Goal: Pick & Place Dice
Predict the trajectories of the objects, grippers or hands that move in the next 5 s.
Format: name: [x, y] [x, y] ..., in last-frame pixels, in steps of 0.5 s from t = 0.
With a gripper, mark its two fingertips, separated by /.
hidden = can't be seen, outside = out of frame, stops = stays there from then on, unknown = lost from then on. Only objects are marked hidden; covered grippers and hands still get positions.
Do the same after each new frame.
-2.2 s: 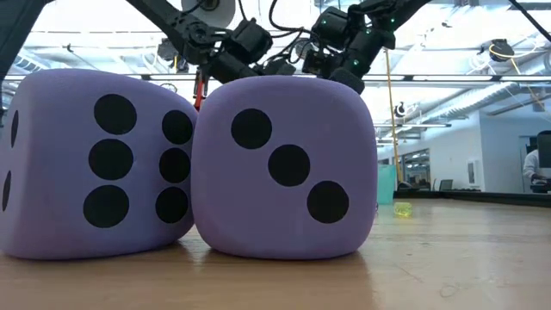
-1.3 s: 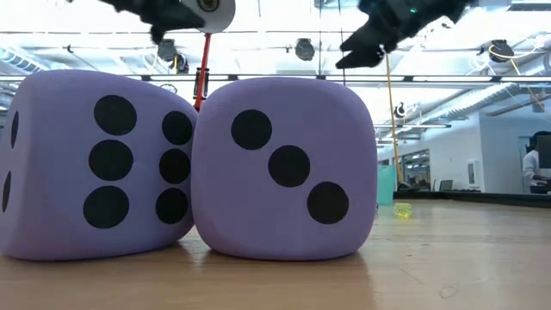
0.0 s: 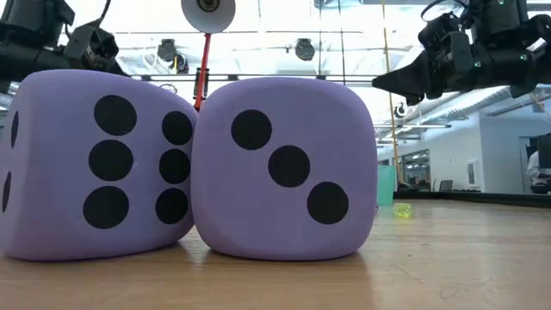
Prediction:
large purple foam die: [284, 168] [284, 168] [284, 168] [284, 168] [284, 168] [284, 168] [284, 169] [282, 169] [280, 171] [319, 136] [346, 112]
robot's left gripper: [158, 96]/[158, 95] [157, 100]/[157, 99] [158, 98]/[157, 98] [158, 96]/[158, 95] [160, 91]/[159, 89] [159, 90]/[158, 89] [159, 90]/[158, 89] [159, 90]/[158, 89] [158, 90]/[158, 88] [157, 86]/[157, 85] [200, 57]/[200, 56]
robot's right gripper: [372, 76]/[372, 77] [349, 53]/[348, 59] outside/[318, 45] outside/[278, 54] [265, 4]/[270, 98] [260, 68]/[267, 138] [261, 117]/[265, 162] [252, 148]/[262, 180] [253, 125]/[266, 160] [321, 55]/[325, 69] [344, 108]/[347, 103]

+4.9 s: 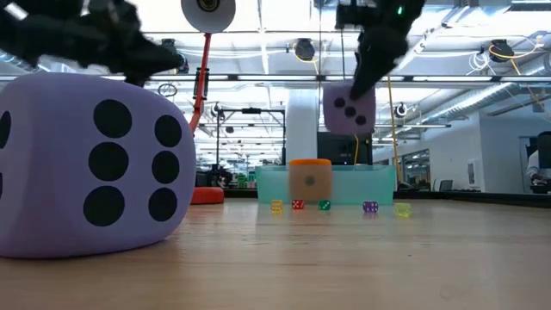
large purple foam die: [350, 108] [332, 129] [350, 132] [364, 136] [369, 128] [362, 152] [352, 180] stops
robot's left gripper: [183, 62]/[183, 61] [271, 64]/[271, 63] [336, 86]/[336, 86] [356, 107]/[357, 107] [344, 122]/[344, 121] [343, 119]/[343, 119] [318, 48]/[318, 48] outside [172, 47]/[172, 47] [138, 60]/[138, 60] [132, 81]/[132, 81]
robot's right gripper: [346, 99]/[348, 95] [329, 122]/[335, 115] [350, 127]/[353, 118] [358, 134]/[358, 126] [346, 127]/[345, 121] [349, 129]/[348, 123] [350, 117]/[353, 116] [355, 46]/[355, 51] [362, 21]/[362, 21] [375, 26]/[375, 26] [384, 44]/[384, 44]

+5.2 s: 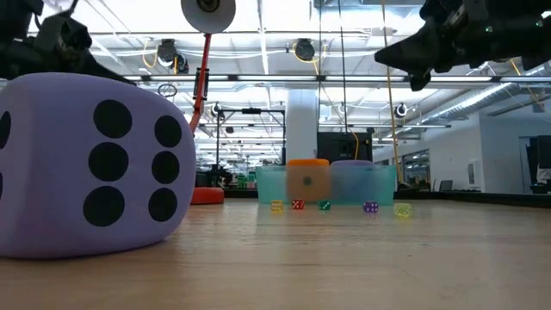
large purple foam die: [89, 165] [89, 165] [89, 165] [89, 165] [89, 165] [120, 162] [171, 158] [194, 174] [195, 176] [199, 176] [209, 175]
robot's left gripper: [134, 87]/[134, 87] [135, 80]/[135, 80] [136, 80]/[135, 80] [132, 89]/[132, 89] [113, 66]/[113, 65] [87, 68]/[87, 68] [97, 68]/[97, 68] [102, 76]/[102, 76] [129, 106]/[129, 106] [151, 146]/[151, 146] [179, 166]/[179, 166]
robot's right gripper: [375, 50]/[375, 50] [322, 29]/[322, 30] outside outside/[175, 38] outside/[195, 74] [107, 64]/[189, 122] [233, 157]/[283, 157] [225, 70]/[270, 86] [207, 96]/[254, 119] [221, 137]/[262, 154] [226, 148]/[263, 167]

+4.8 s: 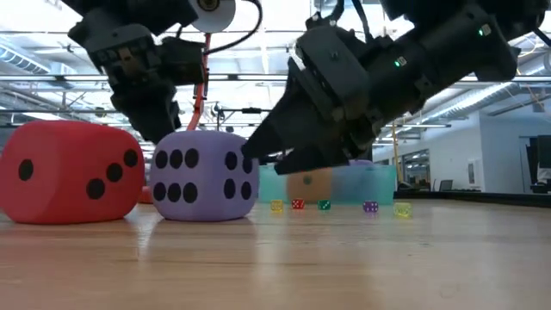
large purple foam die: [204, 176] [216, 175] [216, 175] [231, 131] [252, 101] [274, 107] [296, 113] [309, 121] [310, 128] [303, 139] [288, 158]
robot's left gripper: [172, 156]/[172, 156] [192, 166]/[192, 166] [189, 173]/[189, 173] [221, 139]/[221, 139] [275, 77]/[275, 77] [292, 64]/[292, 64] [307, 92]/[307, 92] [305, 103]/[305, 103] [301, 110]/[301, 110] [290, 112]/[290, 112] [269, 86]/[269, 86]
robot's right gripper: [228, 147]/[264, 167] [207, 164]/[245, 183] [195, 170]/[236, 185] [211, 160]/[248, 157] [233, 99]/[270, 99] [273, 78]/[303, 74] [296, 110]/[317, 104] [310, 126]/[328, 122] [314, 131]/[332, 128] [318, 134]/[334, 132] [320, 136]/[333, 134]

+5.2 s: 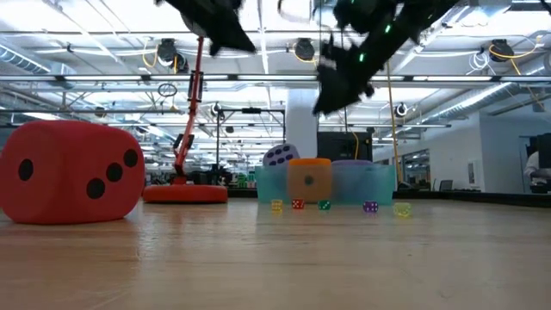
large red foam die: [71, 172] [71, 172] [71, 172] [71, 172] [71, 172] [71, 172] [71, 172] [71, 172] [71, 172] [71, 172] [145, 173]
robot's left gripper: [253, 50]/[253, 50] outside outside [108, 8]/[108, 8] [137, 86]/[136, 86] [138, 97]/[138, 97] [139, 110]/[139, 110] [124, 74]/[124, 74] [57, 113]/[57, 113] outside [97, 177]/[97, 177]
robot's right gripper: [314, 110]/[325, 111] [353, 5]/[353, 11] [395, 40]/[395, 40] [402, 59]/[402, 59] [406, 71]/[406, 71] [396, 93]/[396, 93] [373, 96]/[373, 96] [342, 90]/[342, 90] [314, 85]/[314, 85] [315, 85]/[315, 85] [315, 81]/[315, 81]

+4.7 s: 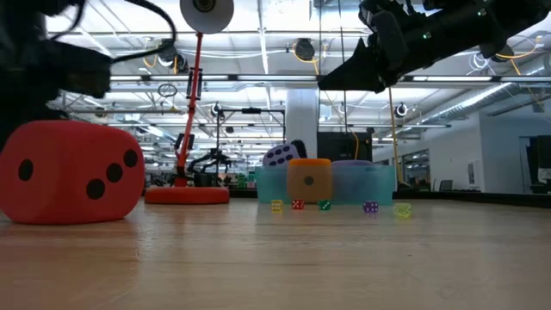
large red foam die: [71, 172] [195, 174] [217, 175] [217, 175] [217, 175] [217, 175] [217, 175] [229, 175] [241, 173] [247, 169] [248, 174]
robot's left gripper: [15, 175]/[14, 175] [148, 169]/[148, 169] [162, 95]/[162, 95] [123, 22]/[122, 22] [113, 52]/[112, 51] [126, 78]/[126, 77] [107, 140]/[107, 140] [155, 159]/[155, 159] [191, 146]/[190, 146] [198, 173]/[198, 173] [202, 175]/[201, 175]
robot's right gripper: [315, 83]/[315, 83] [316, 78]/[316, 78] [315, 69]/[315, 70] [316, 73]/[316, 74] [315, 67]/[315, 67] [311, 69]/[311, 72] [347, 36]/[333, 87] [301, 121]/[306, 143] [263, 160]/[286, 170] [237, 139]/[262, 160] [214, 181]/[247, 186]

